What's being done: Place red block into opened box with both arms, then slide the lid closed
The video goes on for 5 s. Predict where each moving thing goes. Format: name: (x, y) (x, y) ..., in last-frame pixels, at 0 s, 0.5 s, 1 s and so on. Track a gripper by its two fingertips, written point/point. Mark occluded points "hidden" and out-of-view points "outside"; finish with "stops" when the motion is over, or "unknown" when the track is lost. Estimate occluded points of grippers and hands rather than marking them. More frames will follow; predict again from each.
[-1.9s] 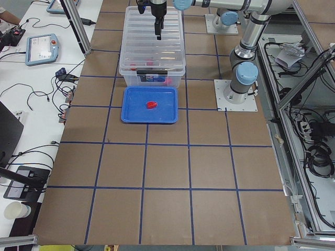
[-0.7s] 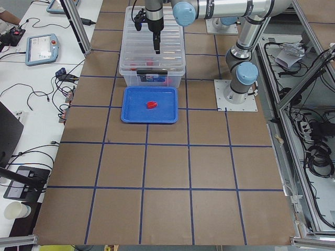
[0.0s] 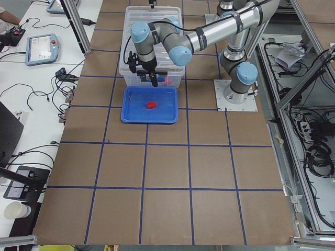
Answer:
red block: (152, 105) (152, 105) (152, 105) (152, 105) (151, 104) (150, 103) (149, 85) (148, 62) (147, 56) (147, 61) (148, 66)
clear ribbed plastic lid: (153, 37) (153, 35) (153, 34) (153, 31) (153, 27) (153, 23) (153, 20) stops
right gripper: (155, 87)/(154, 83) (155, 95)/(154, 90) (154, 103)/(153, 98) (153, 108)/(152, 104) (151, 107)/(150, 103) (150, 105)/(149, 102) (148, 87)/(147, 84) (146, 65)/(145, 62) (145, 59)/(145, 56) (145, 64)/(145, 60) (145, 68)/(145, 65)

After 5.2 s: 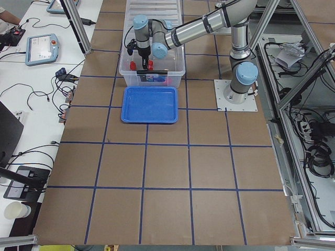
right gripper: (146, 70)/(146, 66) (148, 74)/(148, 71) (148, 74)/(148, 71) (145, 69)/(145, 65) (147, 57)/(147, 53) (151, 42)/(151, 39) (153, 39)/(153, 36) (155, 39)/(155, 36) stops

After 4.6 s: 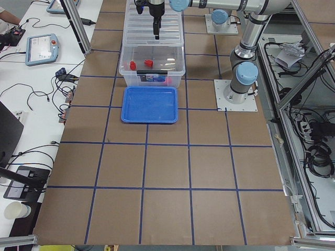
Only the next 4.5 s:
clear ribbed plastic lid: (153, 18) (153, 20) (153, 24) (153, 30) (153, 35) (153, 36) stops

